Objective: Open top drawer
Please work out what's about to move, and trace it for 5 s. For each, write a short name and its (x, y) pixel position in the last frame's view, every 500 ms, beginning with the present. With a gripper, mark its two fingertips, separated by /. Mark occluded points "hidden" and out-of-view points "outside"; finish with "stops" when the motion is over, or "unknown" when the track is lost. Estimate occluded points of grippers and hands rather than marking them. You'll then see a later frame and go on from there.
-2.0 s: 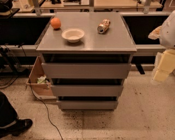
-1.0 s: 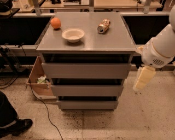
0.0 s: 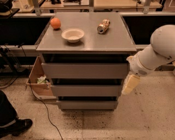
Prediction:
gray drawer: (86, 67) (86, 67) (86, 67) (86, 67) (86, 67) (86, 68) (86, 70) (86, 73) (86, 74) (86, 76) (86, 79)
robot gripper with yellow fingers: (124, 94)/(123, 92) (114, 89)/(113, 86) (106, 86)/(104, 83) (100, 85)/(99, 83) (97, 83)/(96, 81) (97, 82)/(96, 79) (101, 80)/(100, 77) (103, 88)/(102, 86) (108, 97)/(107, 94) (113, 102)/(113, 99) (115, 98)/(115, 94)

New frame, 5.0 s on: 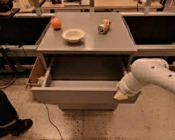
robot gripper with yellow fingers: (115, 98)/(115, 94) (116, 100)/(116, 96) (117, 100)/(116, 96) (117, 99)/(117, 95) (118, 97)/(117, 93) (118, 94)/(117, 90) (119, 88)/(118, 86) (114, 80)/(113, 77) (109, 82)/(108, 79) (107, 86)/(105, 83) (108, 89)/(107, 86)

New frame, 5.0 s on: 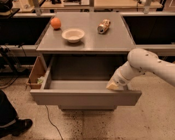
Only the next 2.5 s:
gray drawer: (86, 80) (86, 82) (86, 85) (86, 86) stops
robot gripper with yellow fingers: (108, 89)/(107, 86) (113, 93)/(111, 91) (118, 97)/(116, 95) (122, 100)/(121, 97) (123, 100)/(122, 97) (126, 92)/(124, 89)

